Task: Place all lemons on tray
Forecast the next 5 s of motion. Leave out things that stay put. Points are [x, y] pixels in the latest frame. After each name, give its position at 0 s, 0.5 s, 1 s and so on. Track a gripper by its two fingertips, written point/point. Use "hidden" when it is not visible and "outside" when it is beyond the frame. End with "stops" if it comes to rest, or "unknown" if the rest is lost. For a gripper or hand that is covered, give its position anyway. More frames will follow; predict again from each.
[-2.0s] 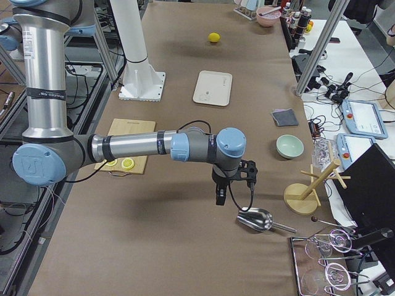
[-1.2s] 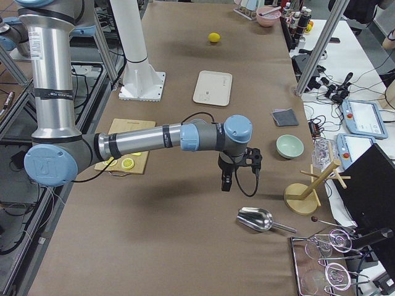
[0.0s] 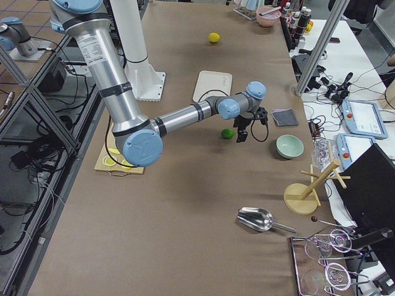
yellow lemon: [214, 38] [214, 38] [214, 38] [214, 38] [214, 38] [214, 38] [215, 36] [220, 32] [226, 28] [225, 35] [222, 46]
green lemon: [228, 134] [228, 134] [228, 134] [228, 130] [228, 125] [227, 112] [222, 93] [218, 95] [214, 96] stops
robot's left gripper: outside/[227, 6] [220, 13]/[221, 19] [217, 24]/[217, 29] [217, 30]/[218, 36] [218, 33]/[219, 39] [217, 34]/[217, 39] [214, 36]/[215, 40] [215, 35]/[216, 39] [226, 27]/[227, 31] [231, 25]/[232, 30] [227, 36]/[229, 41]
robot's right gripper: [235, 128]/[238, 142] [233, 126]/[237, 139] [228, 131]/[232, 143] [225, 129]/[228, 141] [224, 129]/[226, 137] [226, 109]/[229, 117] [218, 90]/[222, 97] [209, 90]/[214, 97] [217, 87]/[224, 98] [221, 99]/[229, 112] [222, 120]/[228, 134]

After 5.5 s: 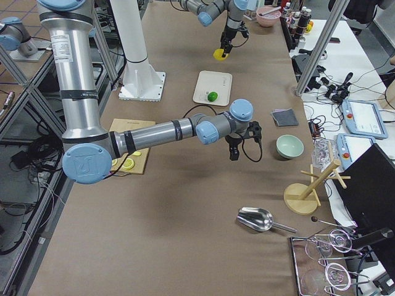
yellow lemon: [220, 55] [219, 61] [218, 68] [217, 75] stops
robot's left gripper: [221, 52]/[223, 58] [221, 65]/[223, 71] [219, 70]/[220, 76] [218, 71]/[219, 77] [220, 64]/[223, 72] [228, 43]/[231, 50] [230, 19]/[231, 26] [225, 2]/[225, 8] outside outside outside
robot's right gripper: [229, 141]/[232, 158] [235, 165]/[236, 184] [234, 180]/[233, 200] stops

